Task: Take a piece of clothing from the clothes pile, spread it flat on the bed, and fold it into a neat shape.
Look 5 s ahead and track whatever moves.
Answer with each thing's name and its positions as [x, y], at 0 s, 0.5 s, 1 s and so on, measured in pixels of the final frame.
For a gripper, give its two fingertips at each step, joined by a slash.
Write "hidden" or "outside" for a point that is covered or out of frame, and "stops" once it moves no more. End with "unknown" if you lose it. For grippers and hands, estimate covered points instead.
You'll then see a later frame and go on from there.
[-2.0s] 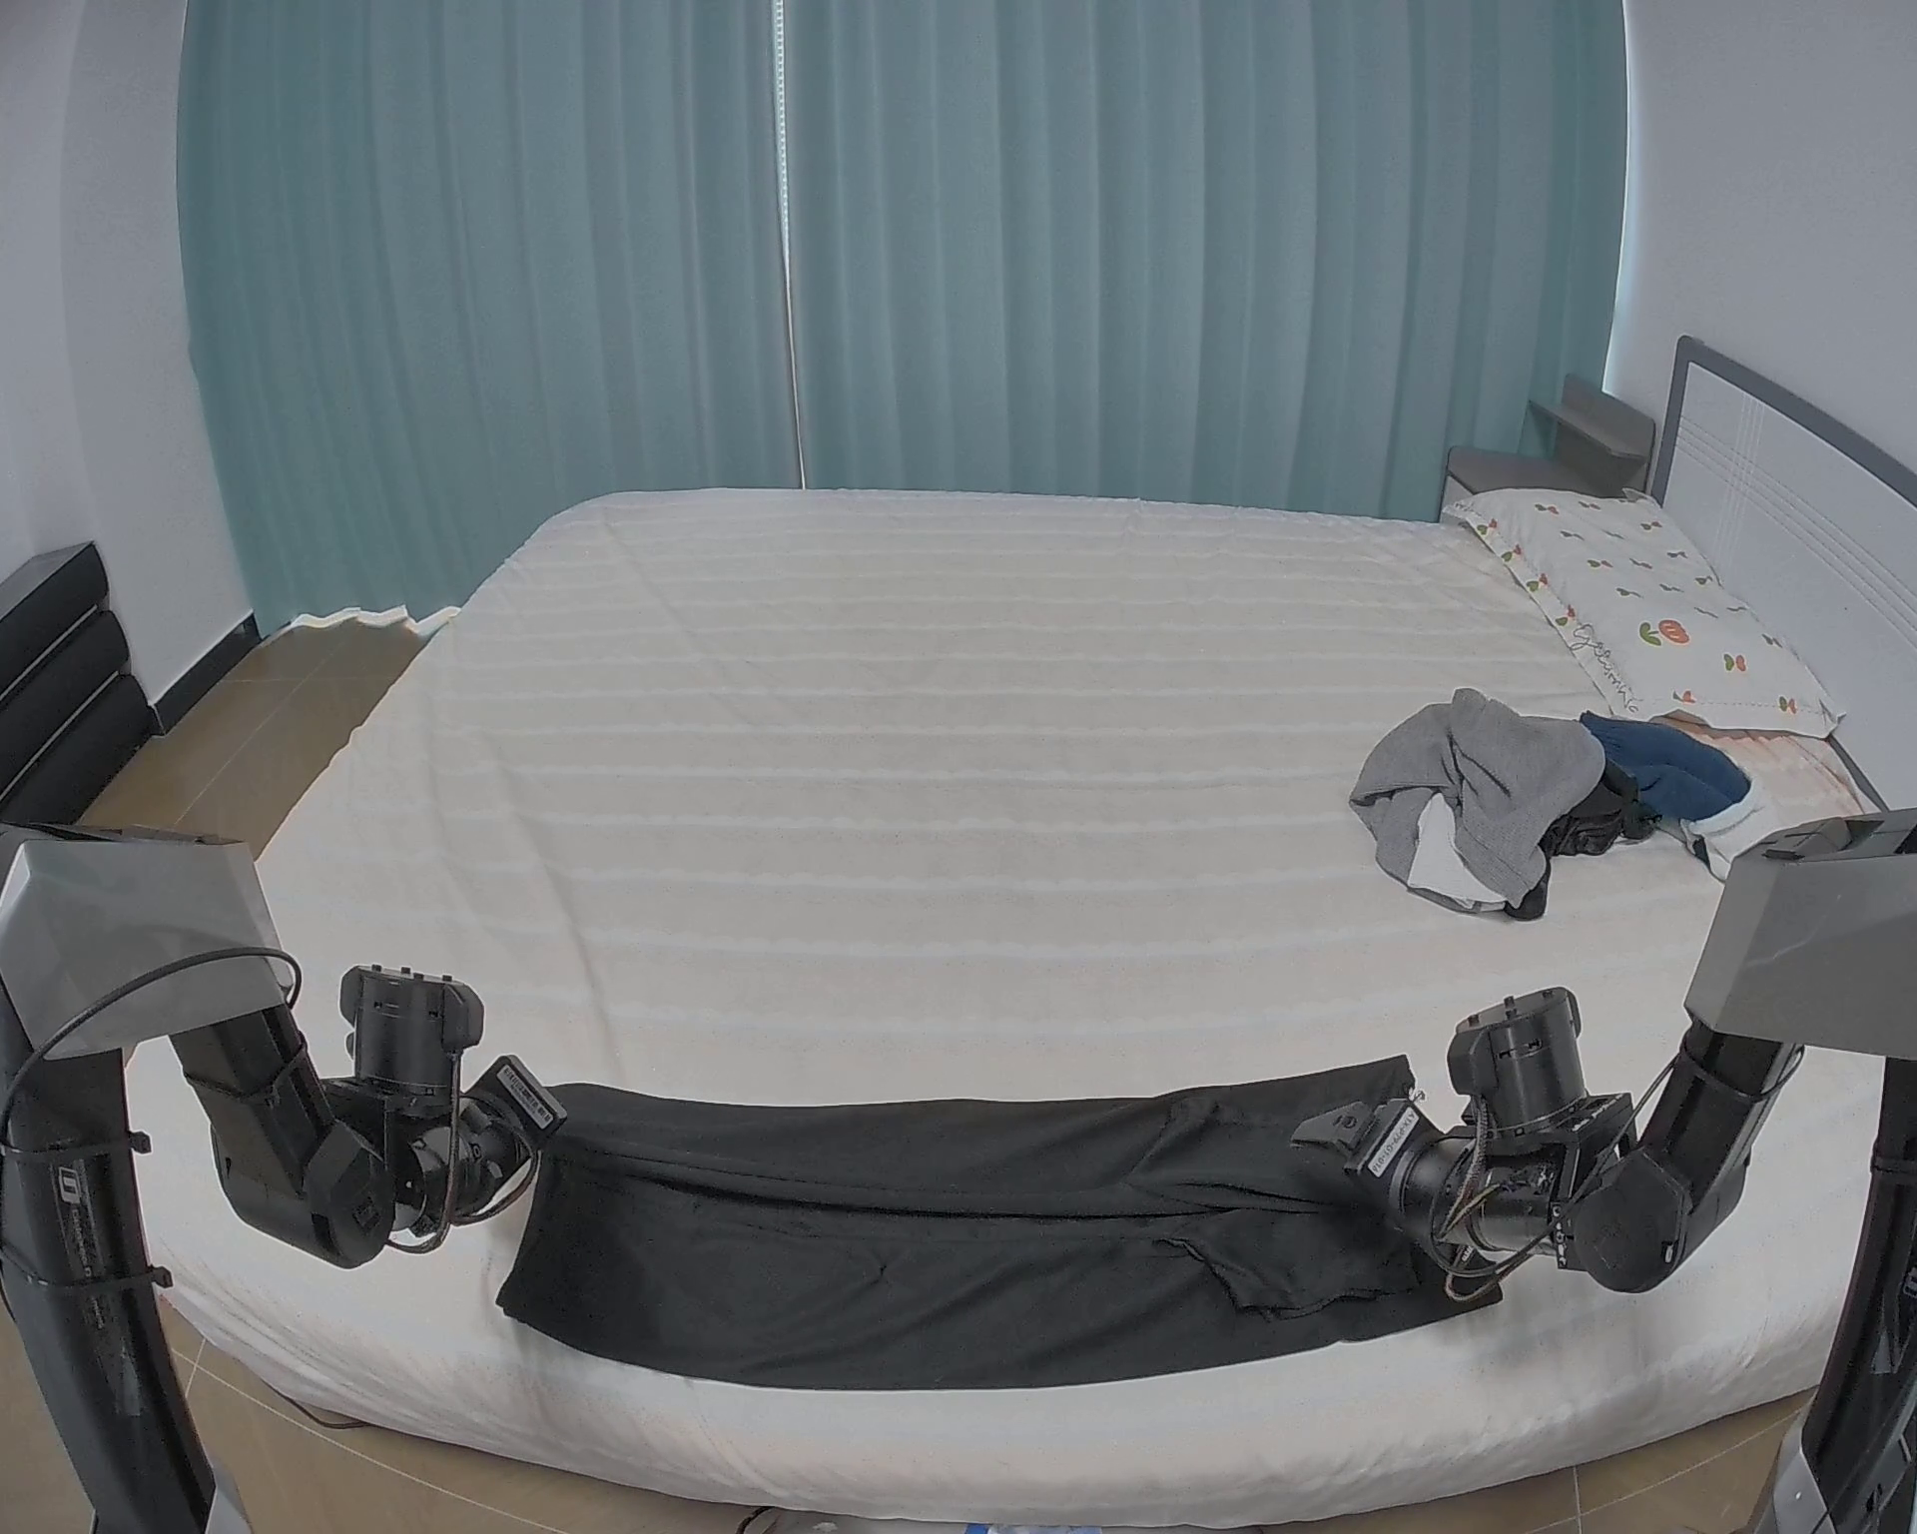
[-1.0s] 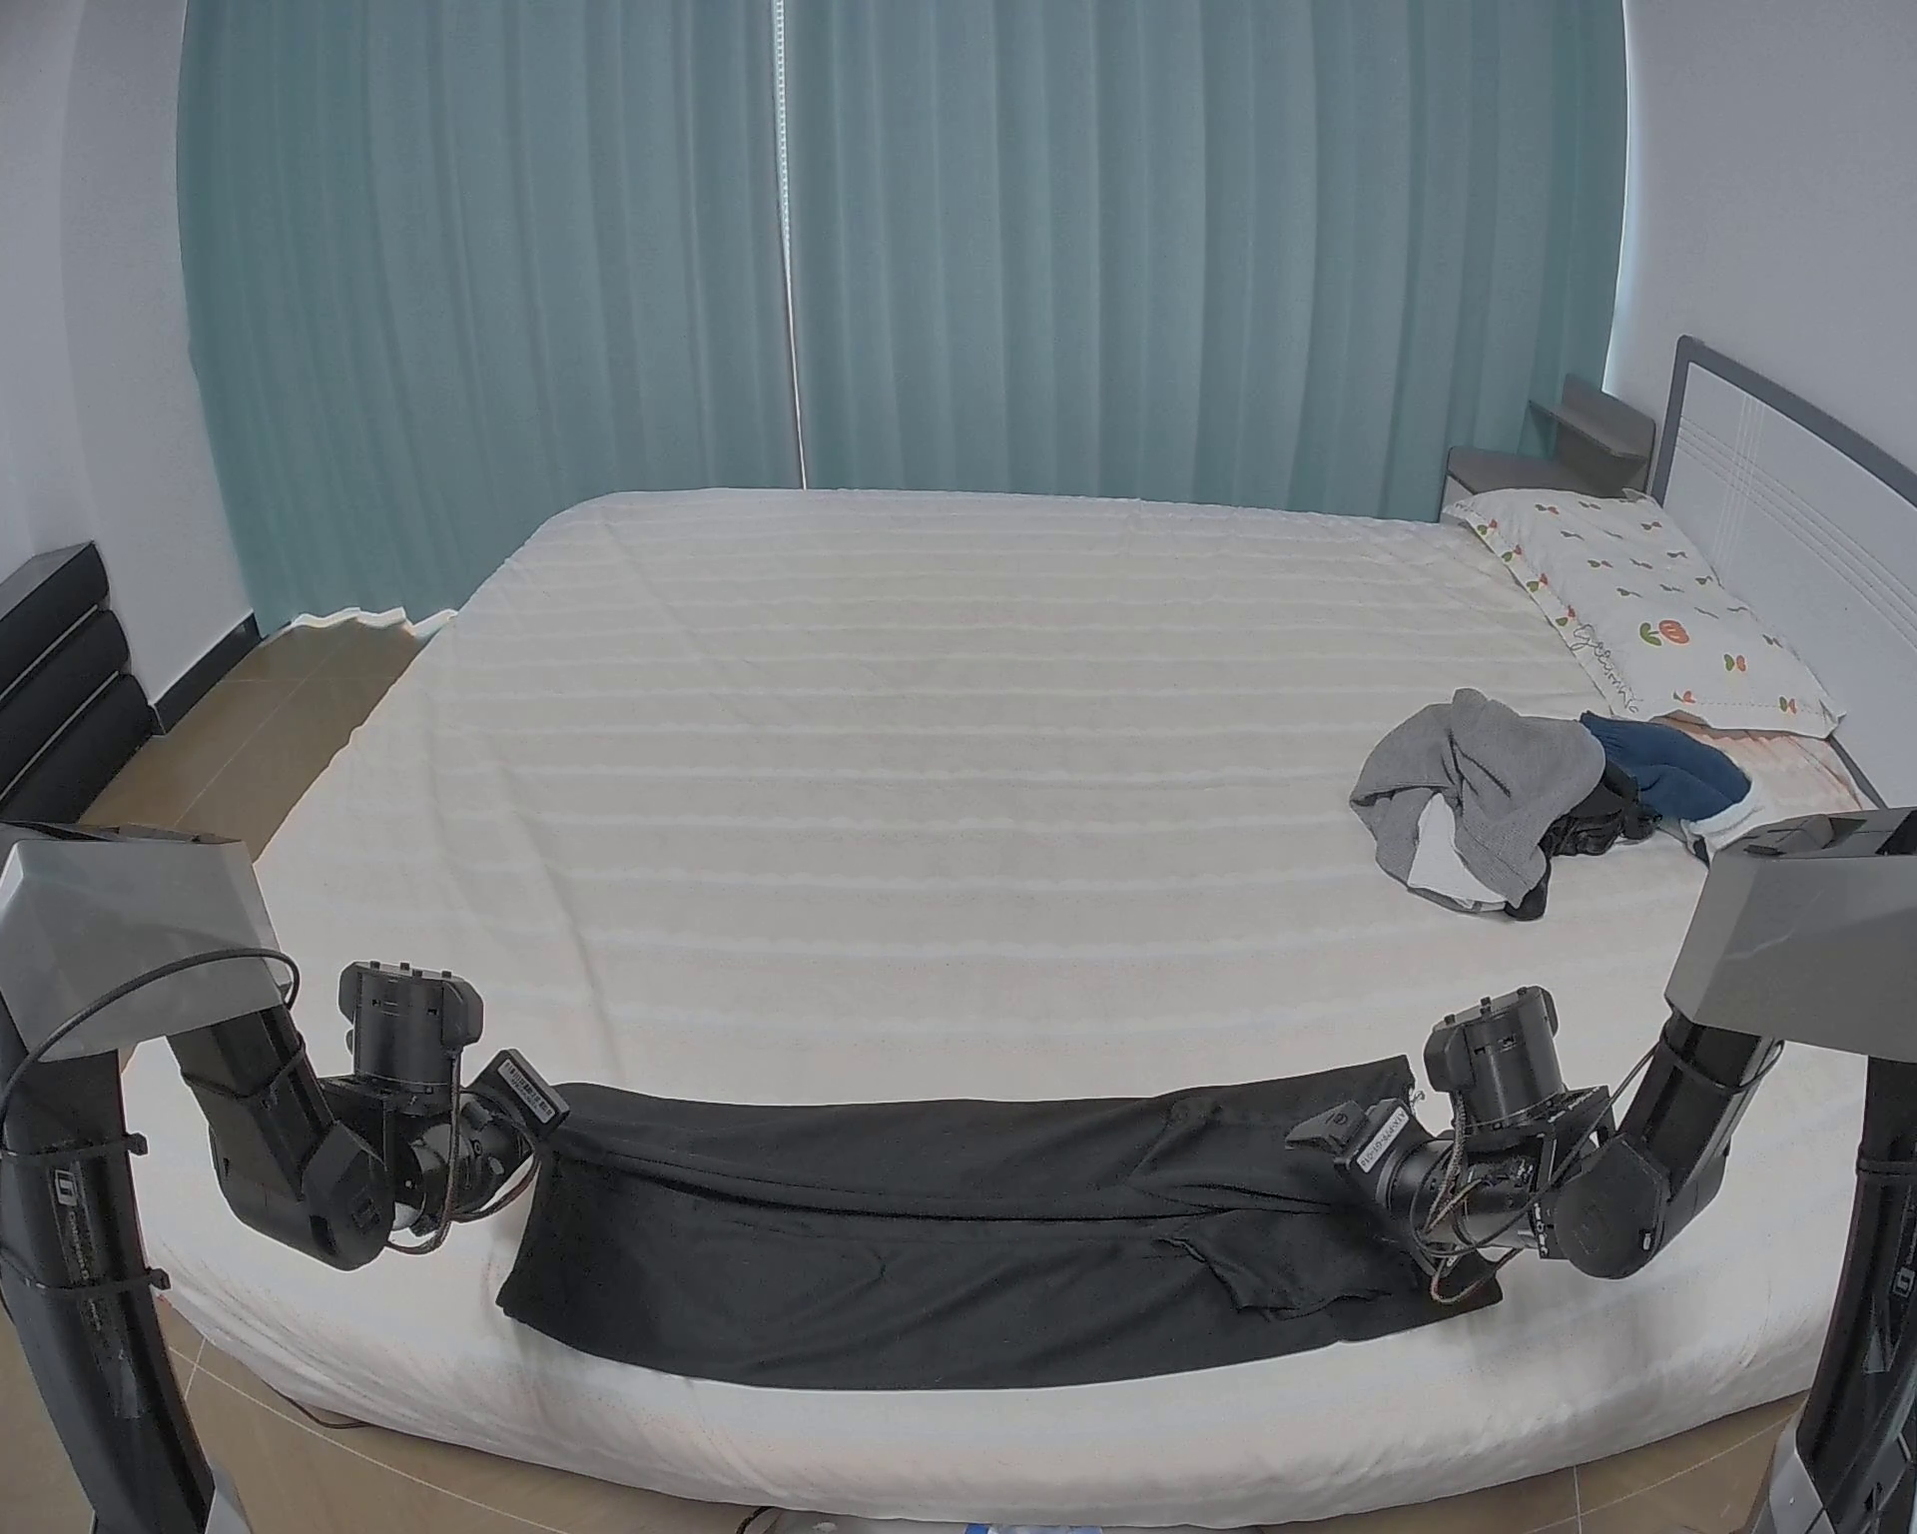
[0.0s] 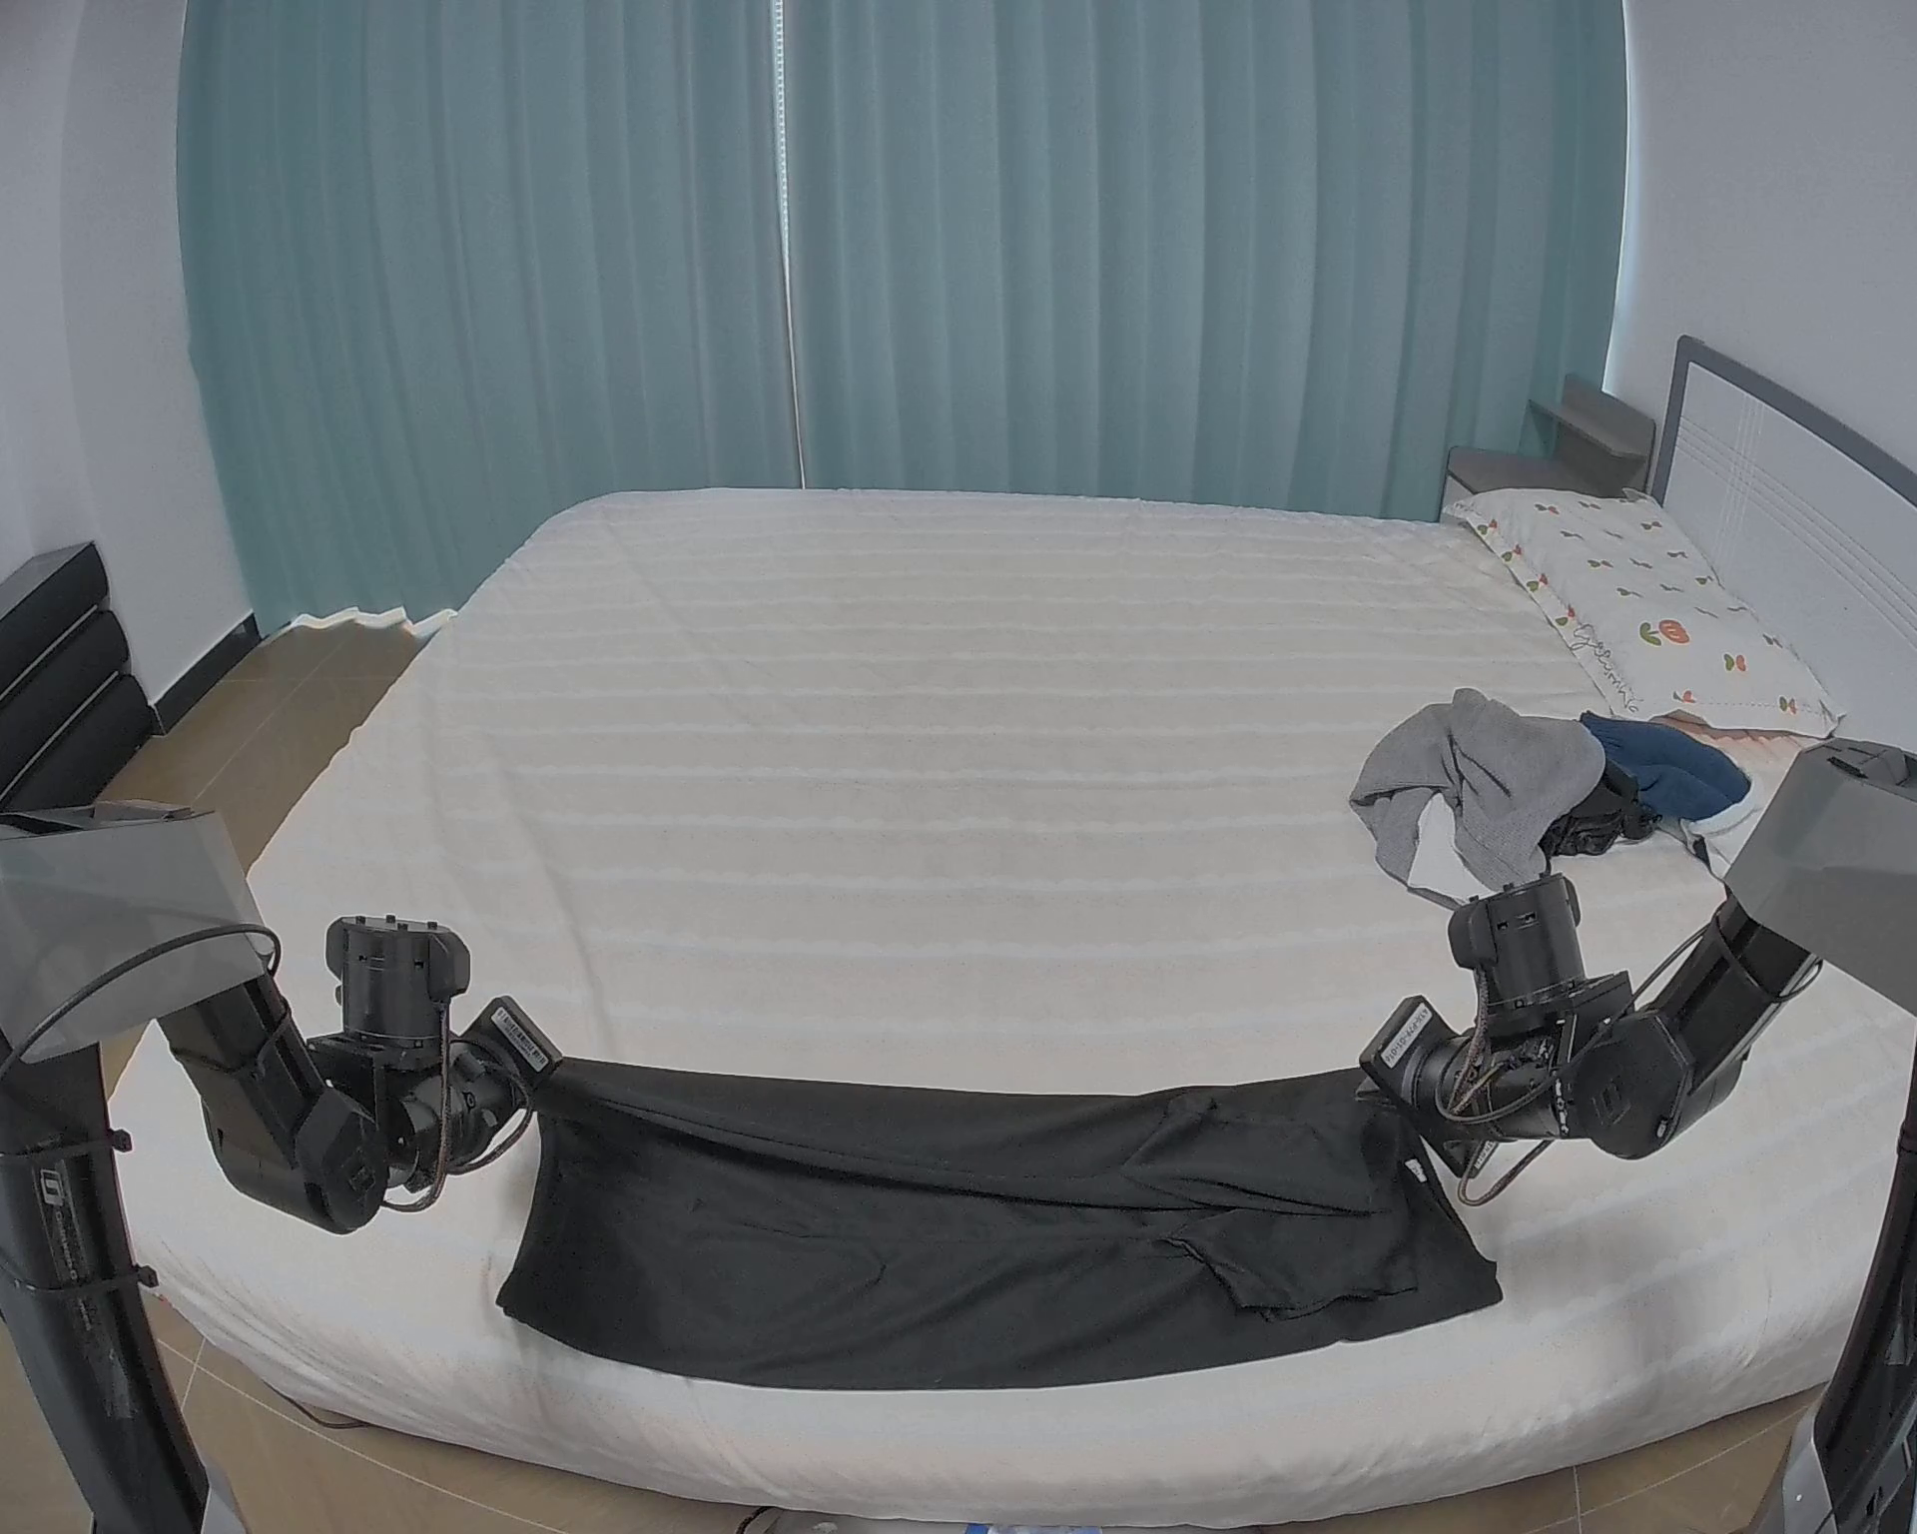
black shirt: [991, 1225] [993, 1227] [995, 1228] [995, 1228] [993, 1227] [999, 1186] [997, 1202] [1000, 1226] stops
robot's left gripper: [528, 1066]/[533, 1061] [531, 1091]/[536, 1086] [534, 1100]/[538, 1095] [534, 1100]/[538, 1095] [533, 1096]/[538, 1091] [532, 1004]/[537, 999] [521, 1055]/[526, 1050] [525, 1182]/[531, 1180] [530, 1218]/[555, 1208] [471, 1181]/[577, 1130] [510, 1105]/[611, 1048]
robot's right gripper: [1368, 1076]/[1372, 1081] [1319, 1111]/[1394, 1184] [1295, 1125]/[1388, 1210] [1295, 1123]/[1367, 1188] [1342, 1135]/[1347, 1141] [1385, 905]/[1389, 911] [1403, 1004]/[1408, 1010] [1392, 1139]/[1398, 1143] [1382, 1153]/[1403, 1166] [1375, 1082]/[1457, 1155] [1384, 1062]/[1447, 1152]

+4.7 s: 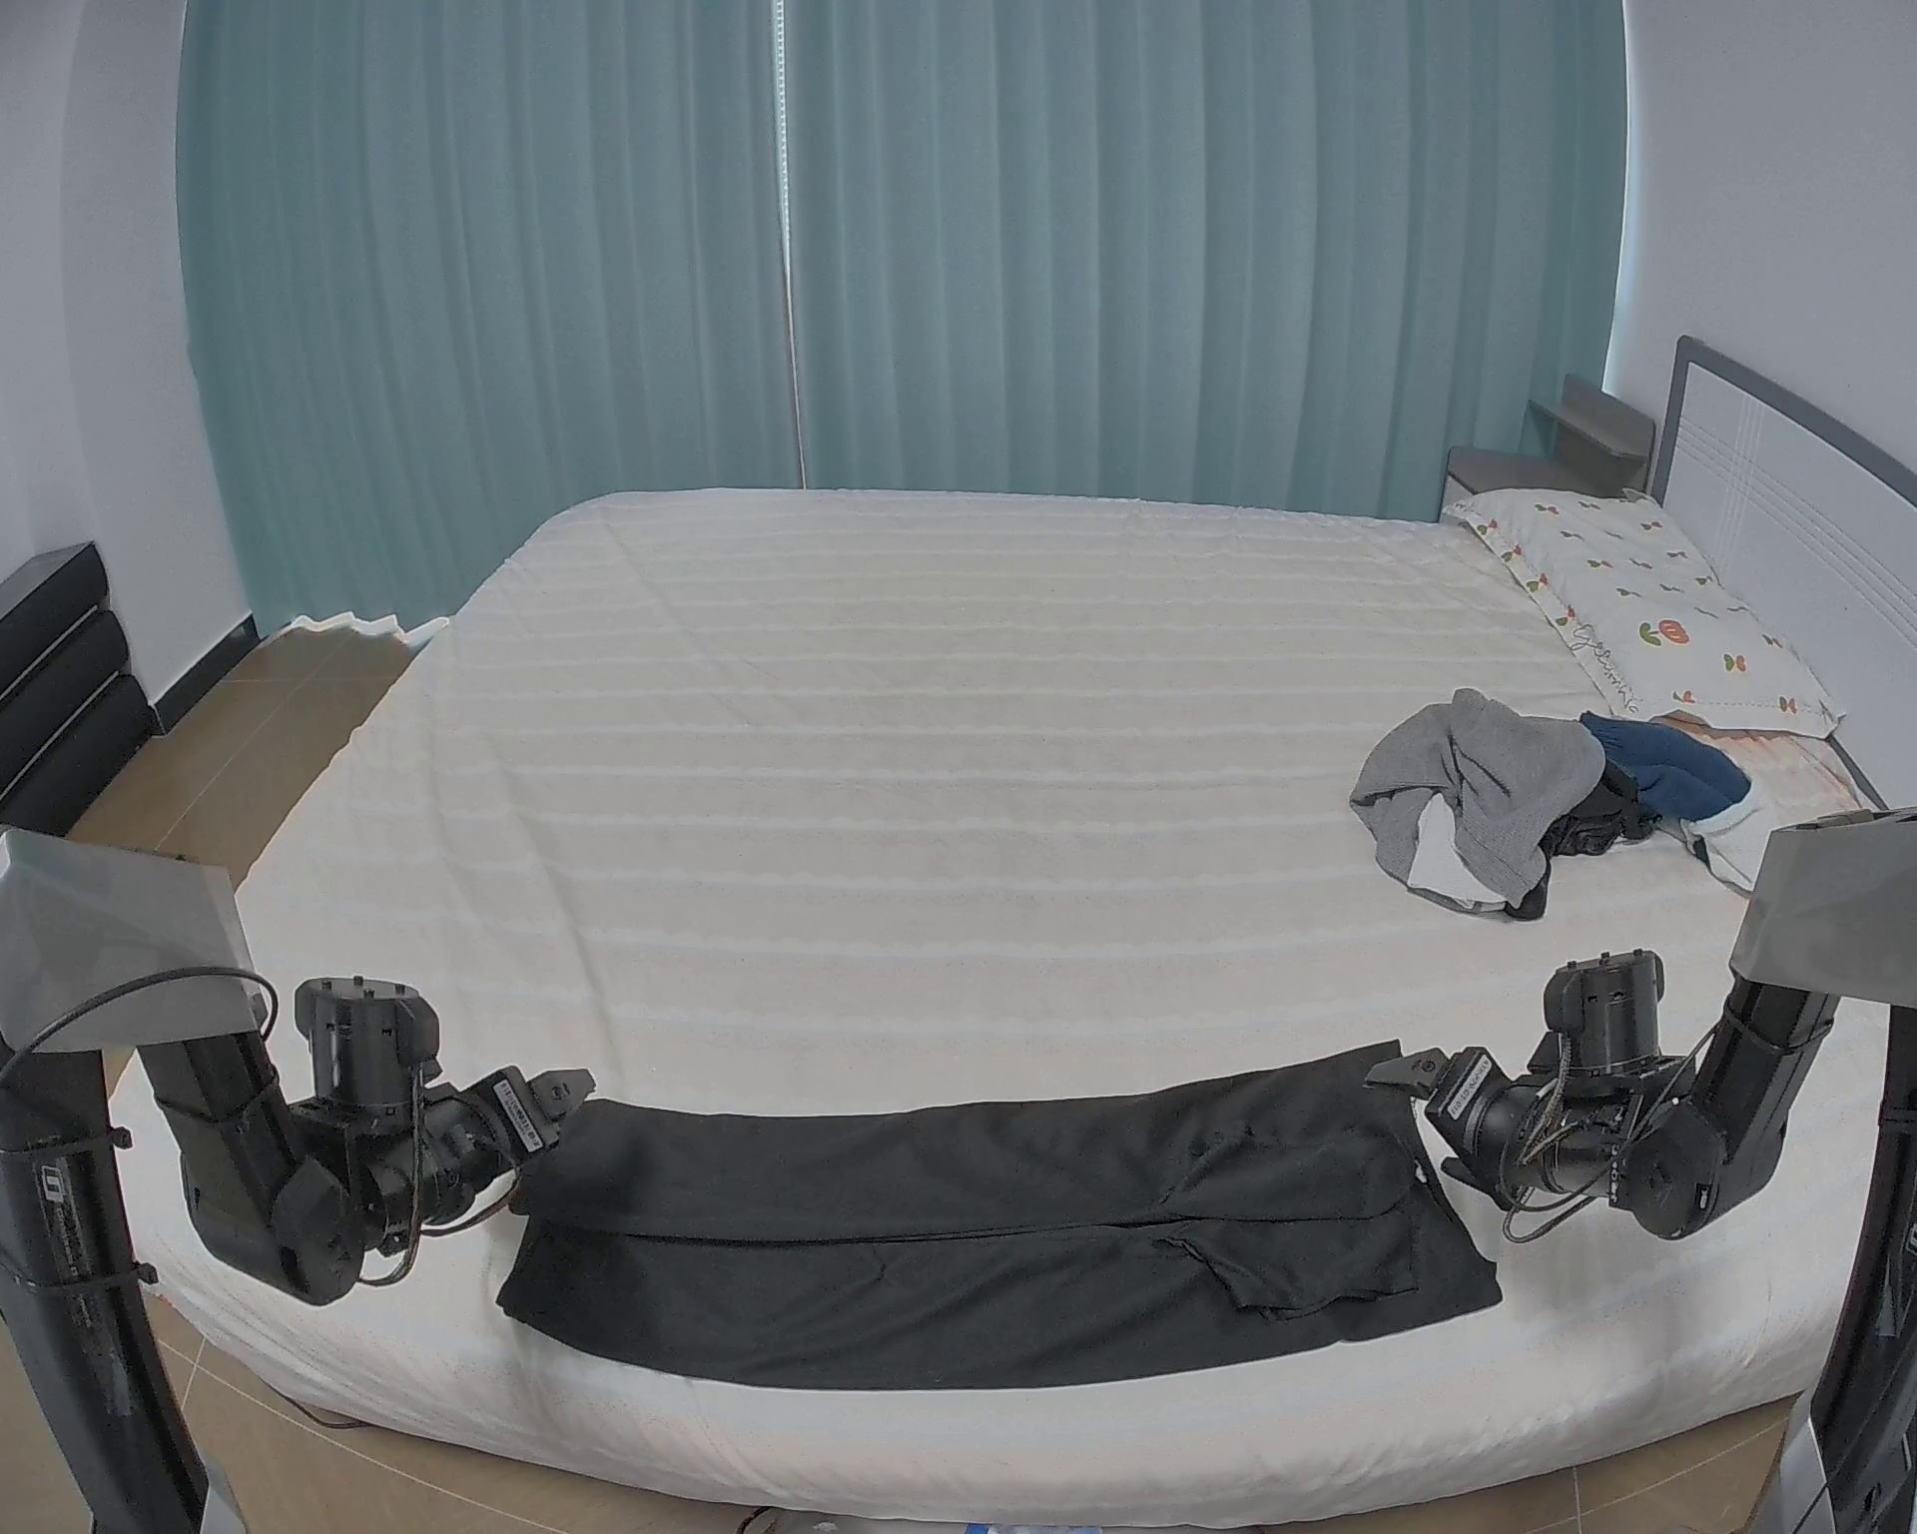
black shirt: [1003, 1231] [1003, 1231] [1003, 1231] [1003, 1231] [1004, 1221] [1006, 1196] stops
robot's left gripper: [482, 1139]/[585, 1084] [524, 1119]/[624, 1065] [565, 1105]/[578, 1096] [550, 1102]/[569, 1086] [499, 1139]/[576, 1056] [485, 1196]/[566, 1125] [491, 1257]/[587, 1208] [527, 1263]/[533, 1260] [511, 1274]/[518, 1272] [461, 1246]/[549, 1183] [483, 1162]/[570, 1098]

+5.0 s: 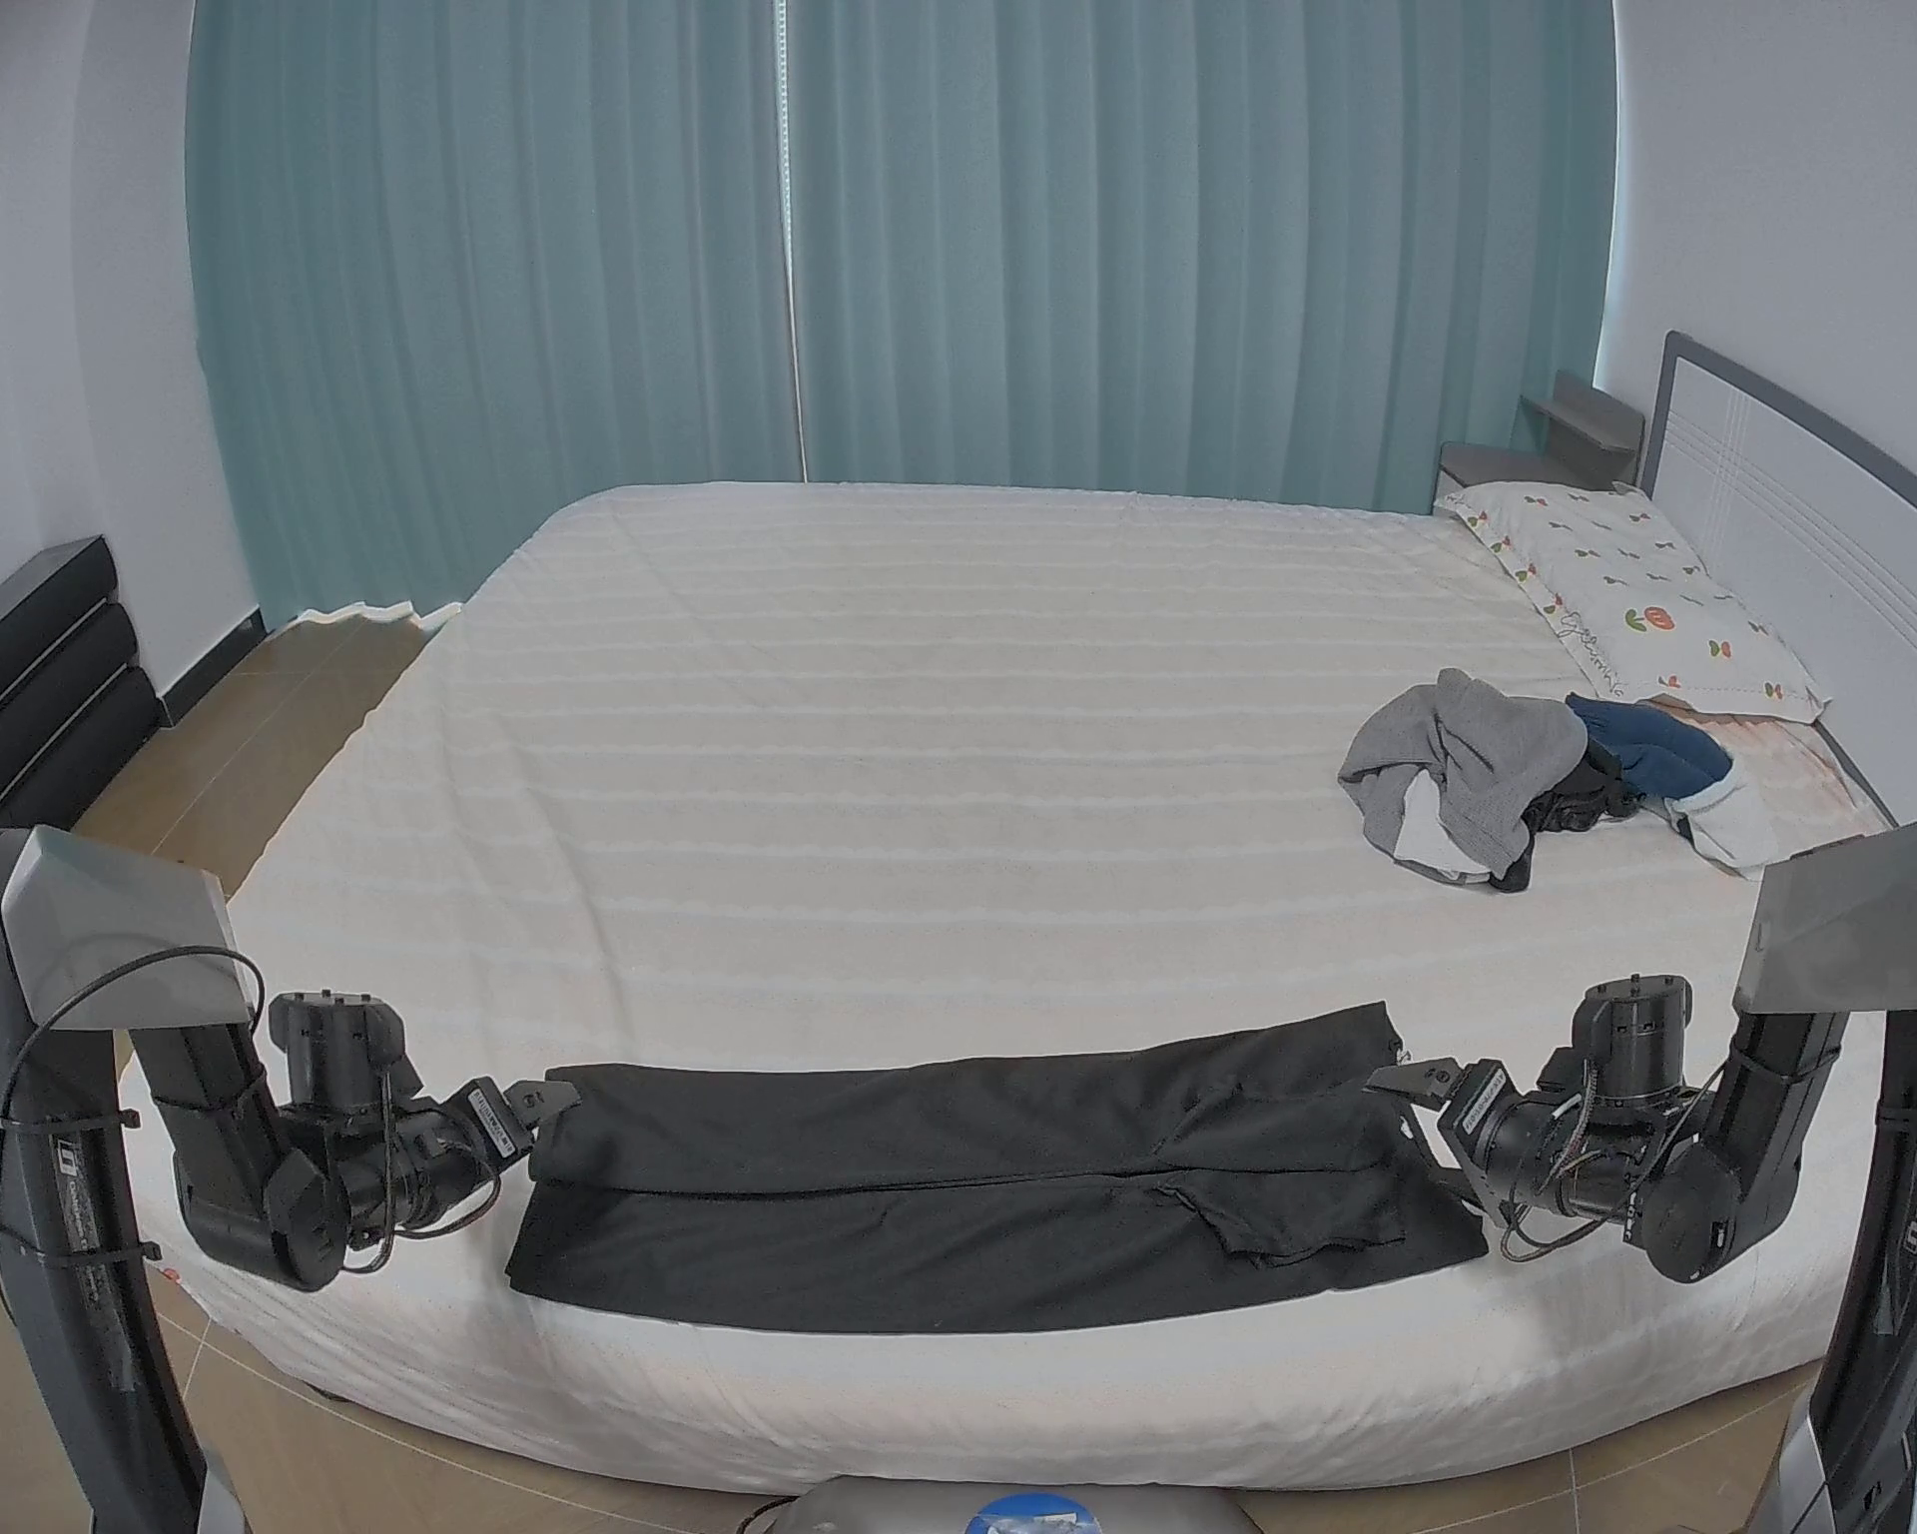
black shirt: [1003, 1183] [1003, 1183] [1003, 1183] [1003, 1183] [1003, 1183] [1003, 1183] [1000, 1180] [991, 1172] [970, 1168] [977, 1139] [977, 1129]
robot's left gripper: [483, 1162]/[570, 1098] [519, 1134]/[621, 1113] [534, 1158]/[639, 1147] [539, 1172]/[646, 1164] [539, 1176]/[646, 1169] [584, 1168]/[591, 1167] [564, 1146]/[572, 1144] [533, 1115]/[540, 1112] [509, 1102]/[516, 1100] [523, 1109]/[529, 1106] [570, 1080]/[576, 1076]
robot's right gripper: [1378, 1069]/[1436, 1158] [1369, 1091]/[1426, 1178] [1368, 1095]/[1426, 1182] [1367, 1095]/[1425, 1182] [1368, 1095]/[1426, 1182] [1368, 1096]/[1426, 1183] [1368, 1096]/[1426, 1183] [1373, 1090]/[1428, 1178] [1441, 1034]/[1481, 1132] stops

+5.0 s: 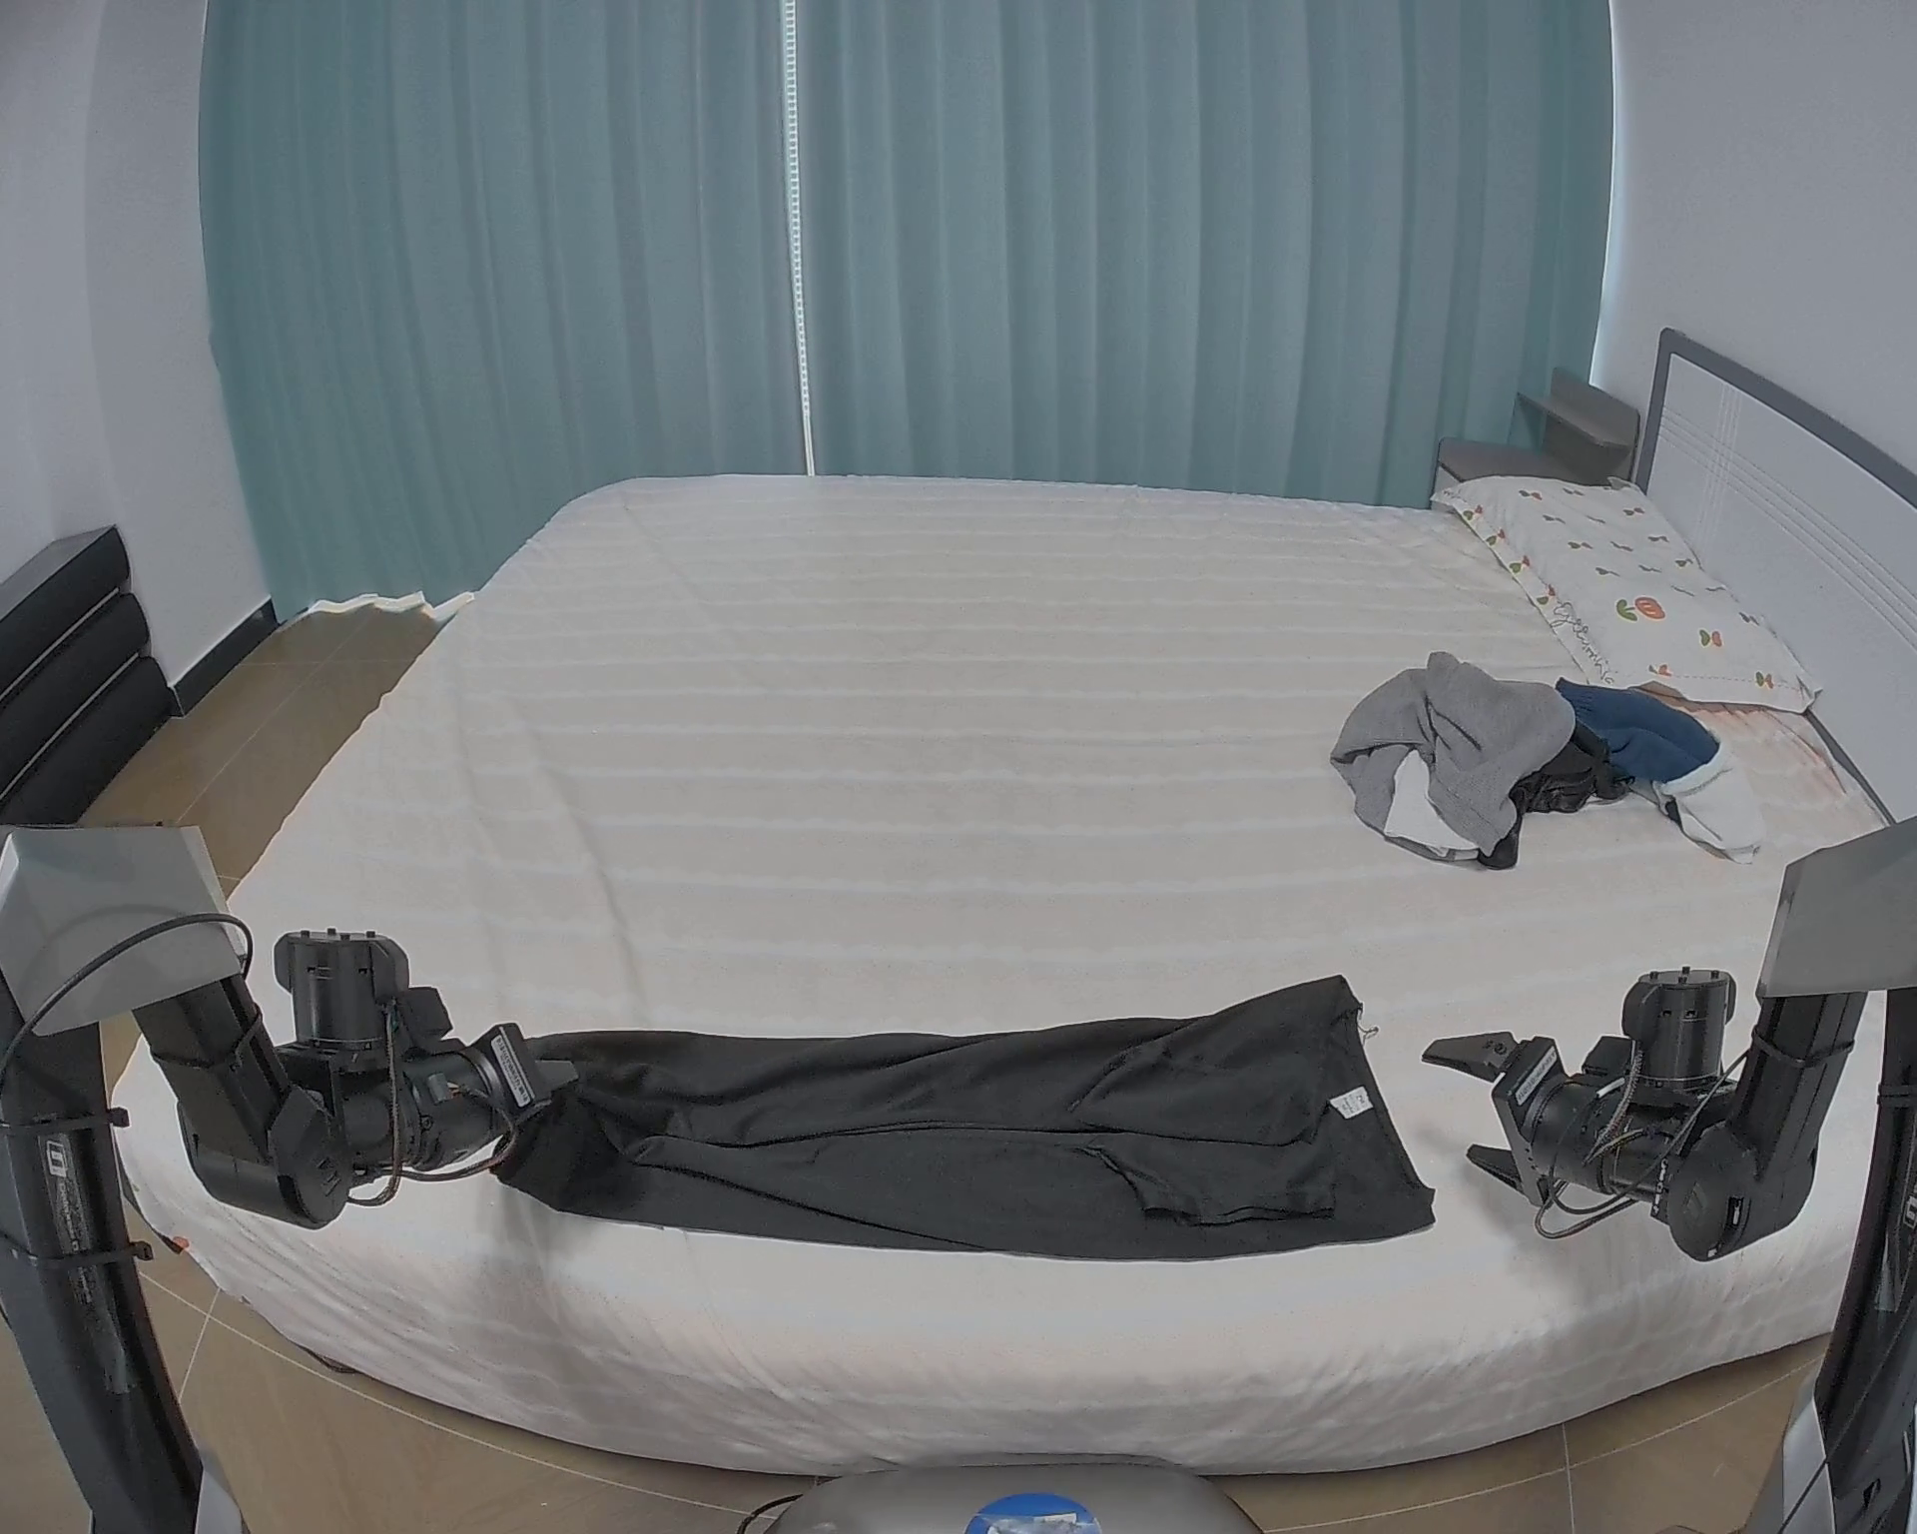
black shirt: [977, 1129] [940, 1138] [877, 1145] [825, 1153] [808, 1160] [806, 1162] [806, 1162] [830, 1162] [960, 1161] [1090, 1160] [1132, 1174]
robot's left gripper: [570, 1080]/[576, 1076] [635, 1071]/[643, 1067] [765, 1023]/[776, 1020] [900, 1042]/[911, 1039] [867, 1088]/[990, 1049] [742, 1120]/[867, 1048] [599, 1131]/[675, 1020] [564, 1136]/[625, 1025] [565, 1150]/[626, 1040] stops
robot's right gripper: [1439, 1040]/[1479, 1136] [1439, 1042]/[1480, 1138] [1436, 1046]/[1477, 1142] [1435, 1049]/[1478, 1144] [1434, 1051]/[1477, 1145] [1433, 1051]/[1477, 1145] [1433, 1052]/[1477, 1146] [1432, 1056]/[1477, 1148] [1415, 1042]/[1460, 1134] [1330, 1050]/[1386, 1133] [1297, 1131]/[1373, 1182]

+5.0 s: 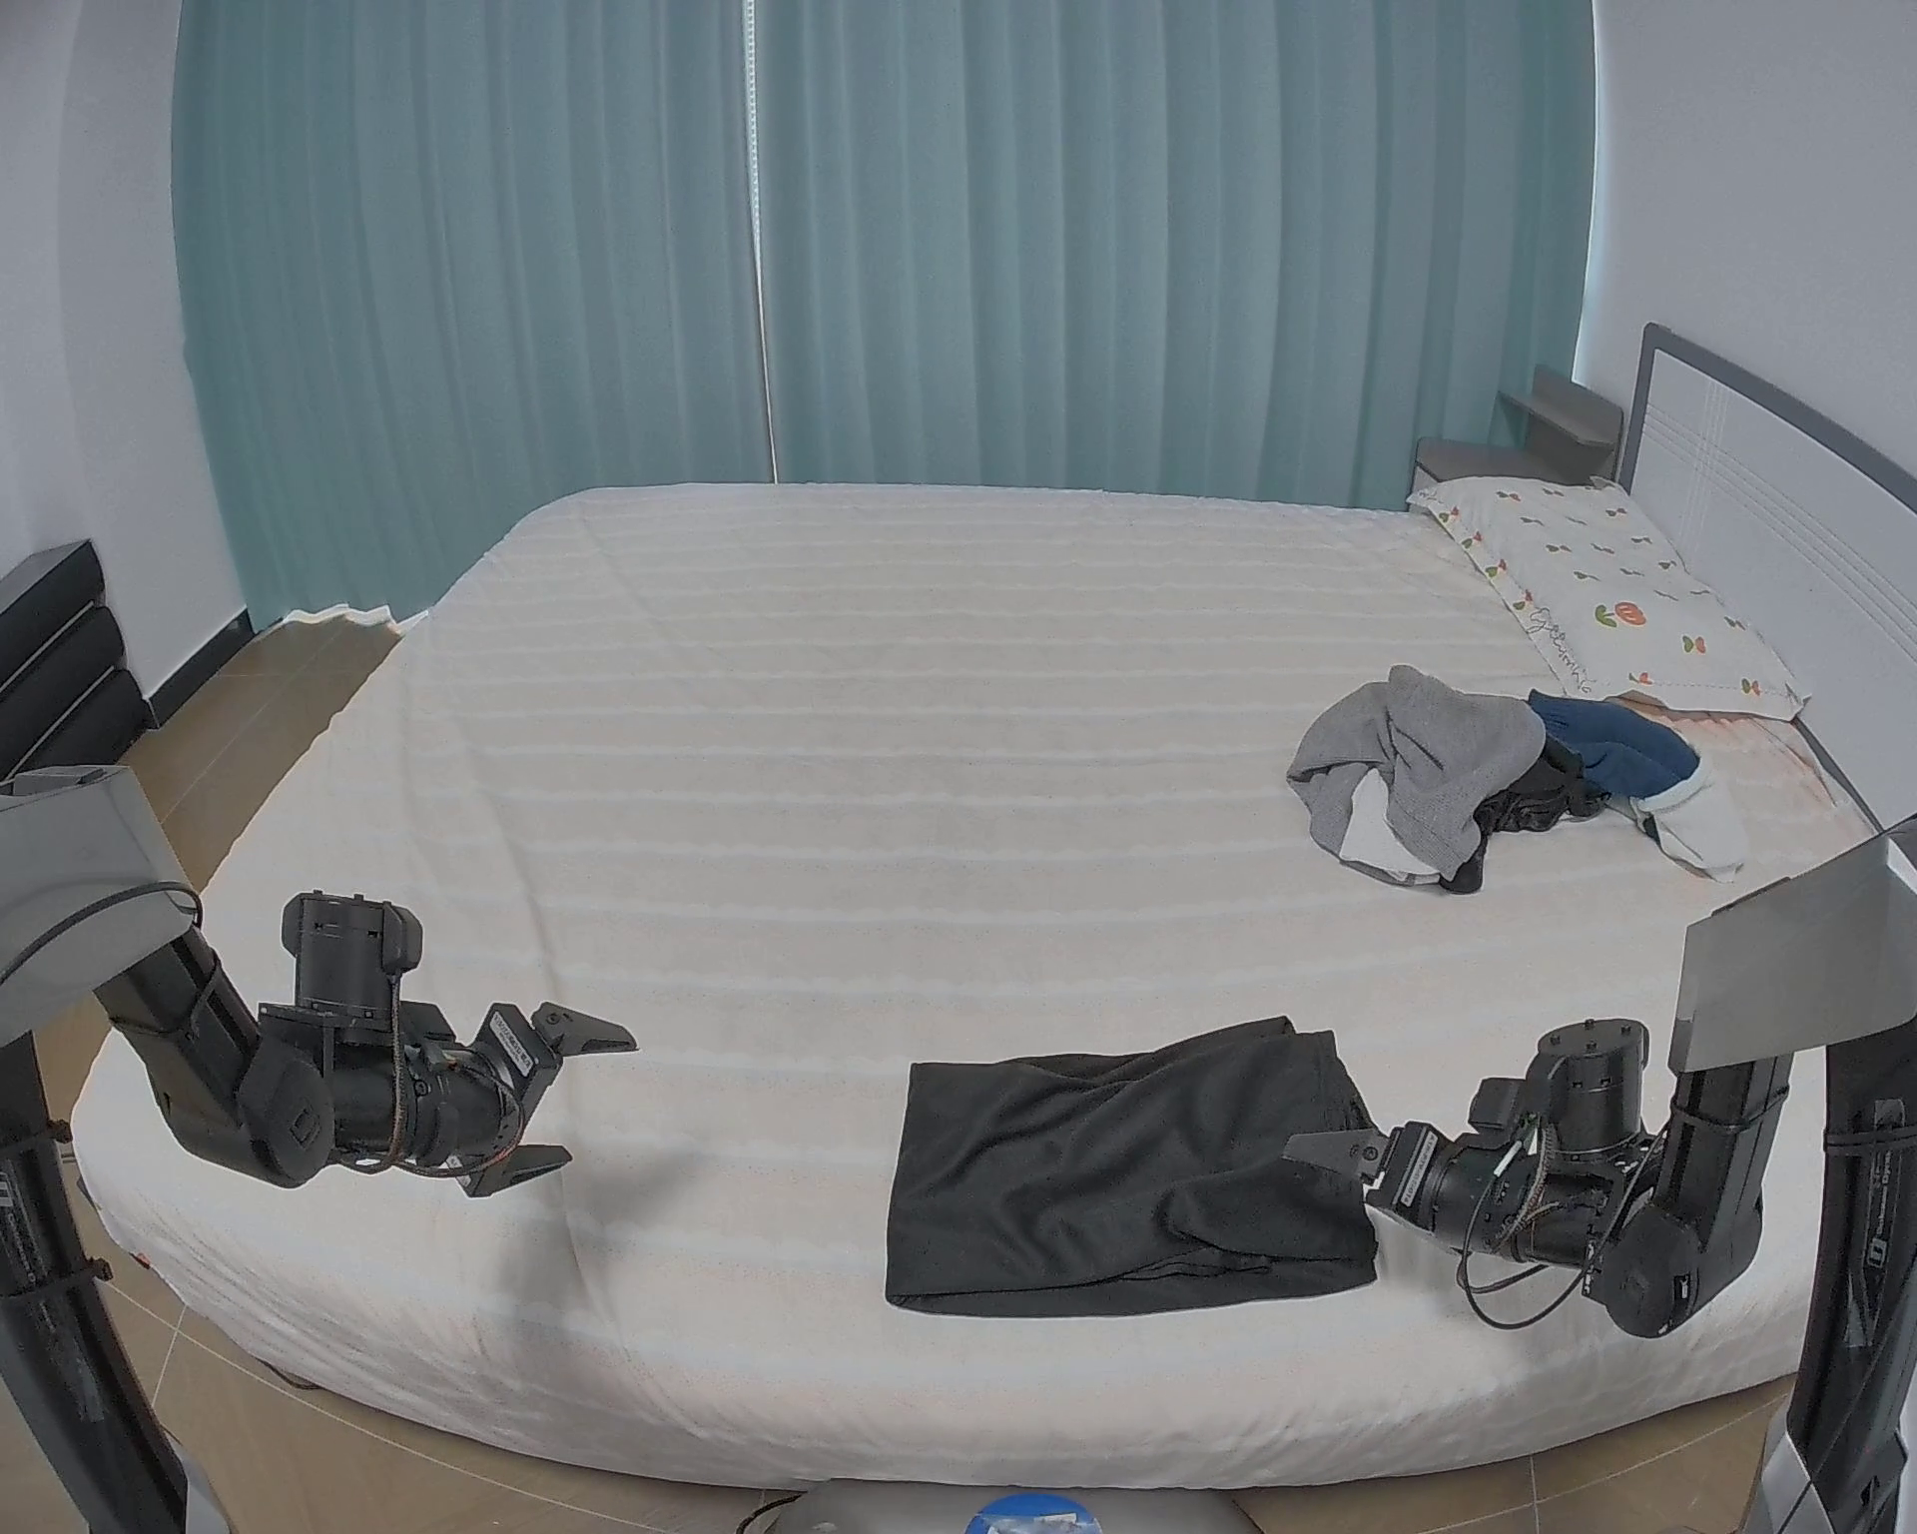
robot's right gripper: [1297, 1131]/[1373, 1182] [1297, 1182]/[1377, 1222] [1327, 1229]/[1341, 1235] [1388, 1253]/[1393, 1254] [1417, 1277]/[1421, 1278] [1376, 1180]/[1448, 1218] [1320, 1041]/[1390, 1092] [1309, 1001]/[1374, 1063] [1306, 1010]/[1373, 1069] [1332, 1053]/[1336, 1056] [1375, 1012]/[1378, 1016]

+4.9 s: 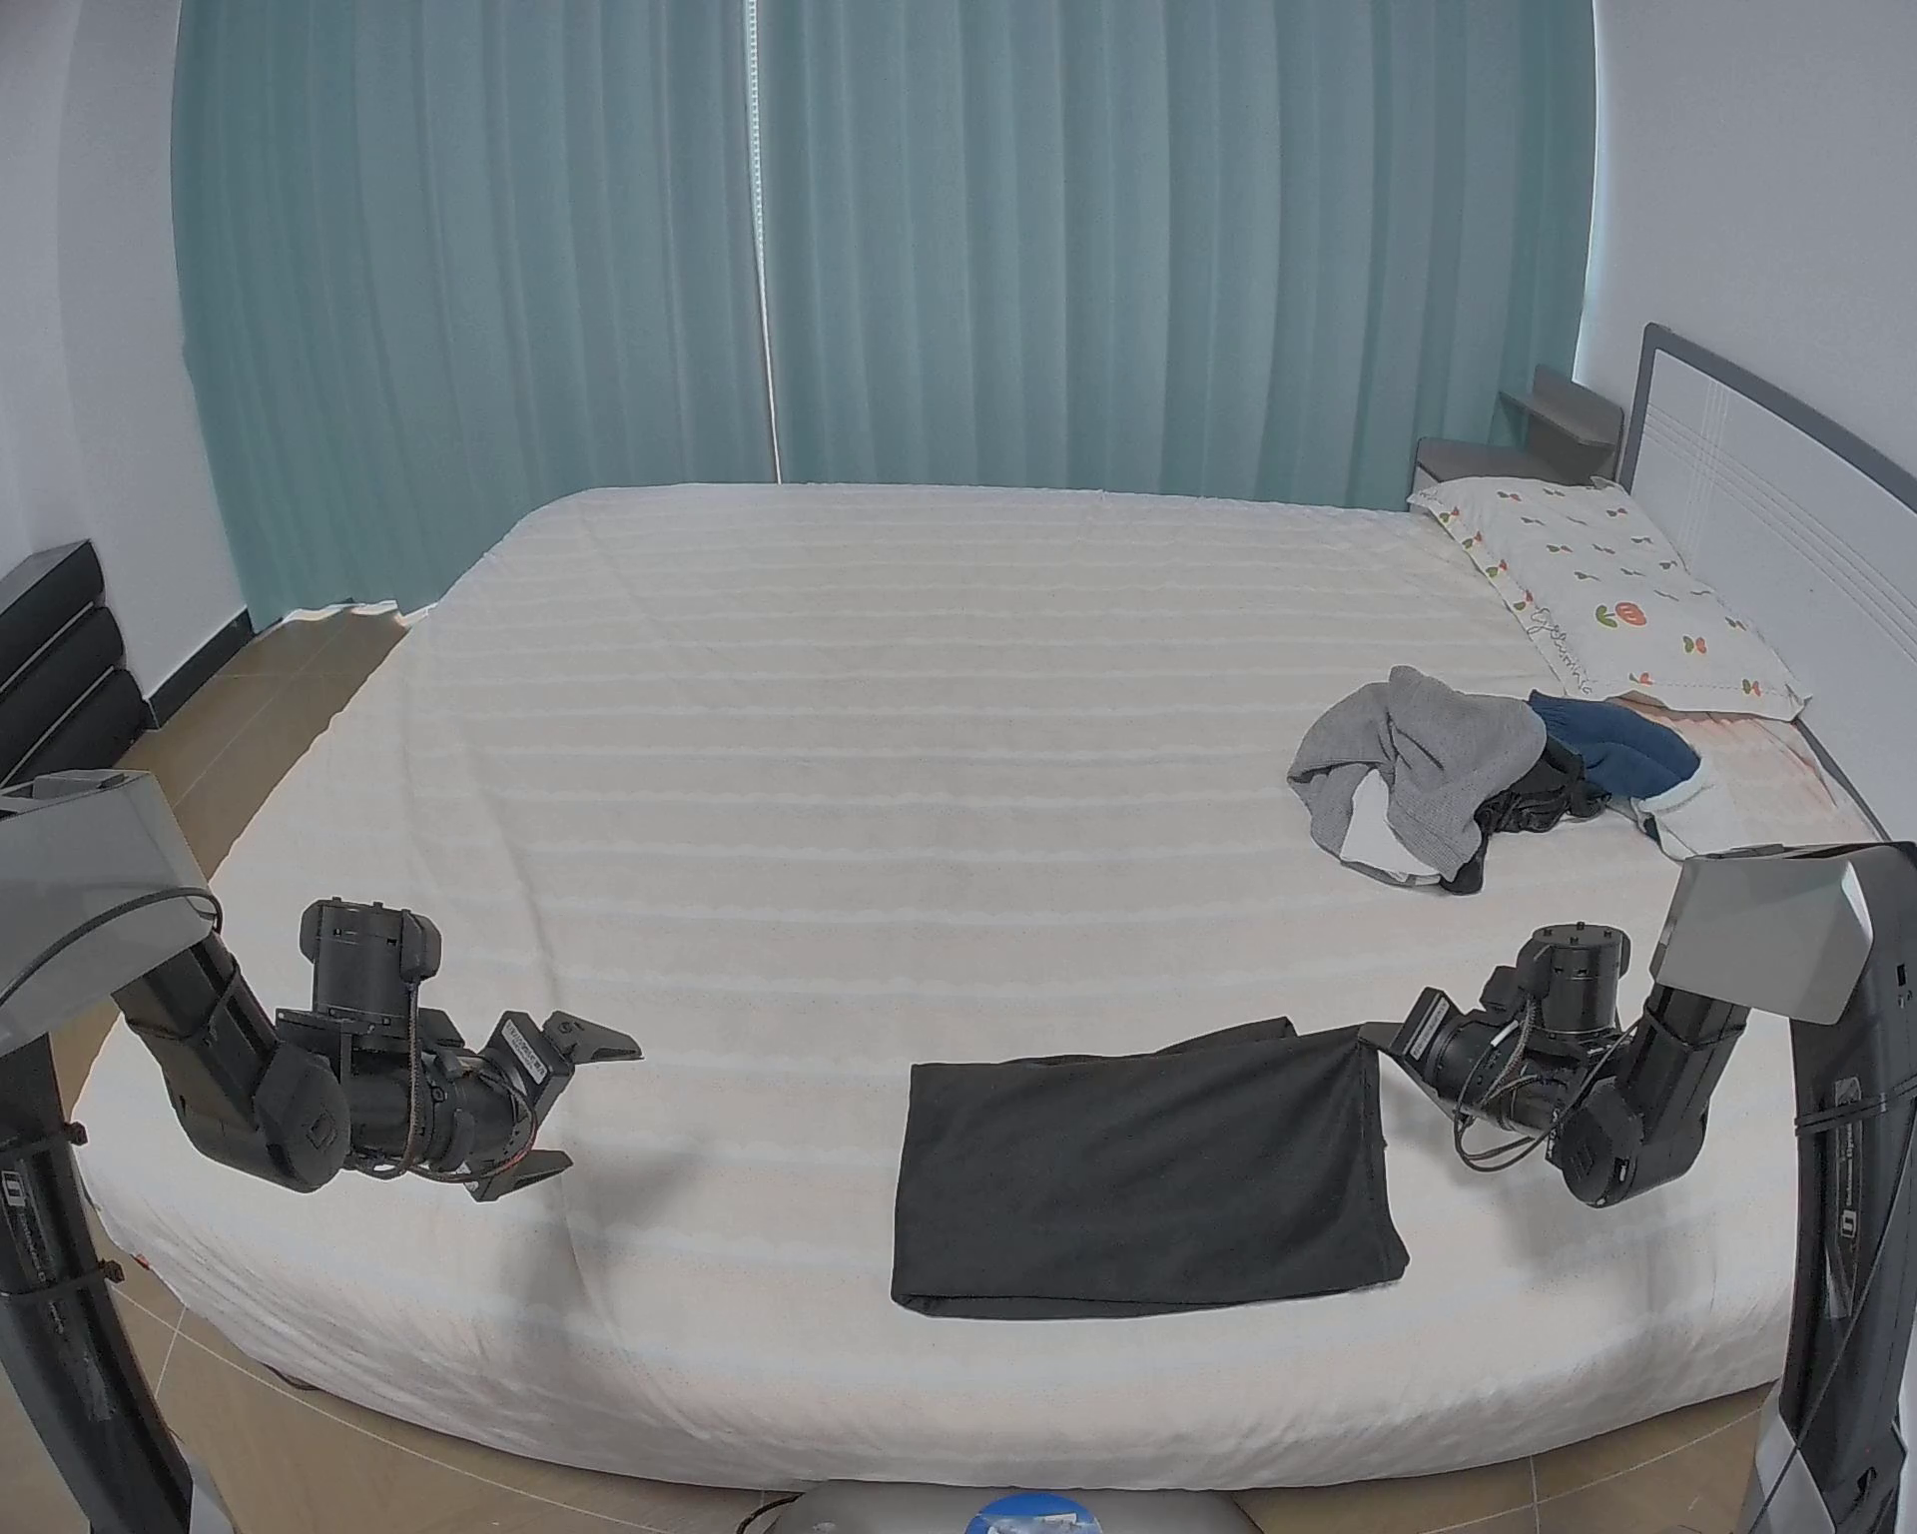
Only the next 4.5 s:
black shirt: [1147, 1174] [1156, 1168] [1156, 1170] [1154, 1165] [1149, 1149] [1144, 1133] [1148, 1133] [1136, 1133] [1068, 1136] [999, 1138]
robot's right gripper: [1368, 1019]/[1372, 1022] [1375, 1001]/[1378, 1005] [1358, 993]/[1390, 1032] [1345, 1031]/[1406, 1098] [1330, 1125]/[1405, 1166] [1357, 1179]/[1369, 1184] [1377, 1187]/[1382, 1189] [1357, 1121]/[1436, 1159] [1397, 1011]/[1454, 1086] [1394, 1011]/[1450, 1084]

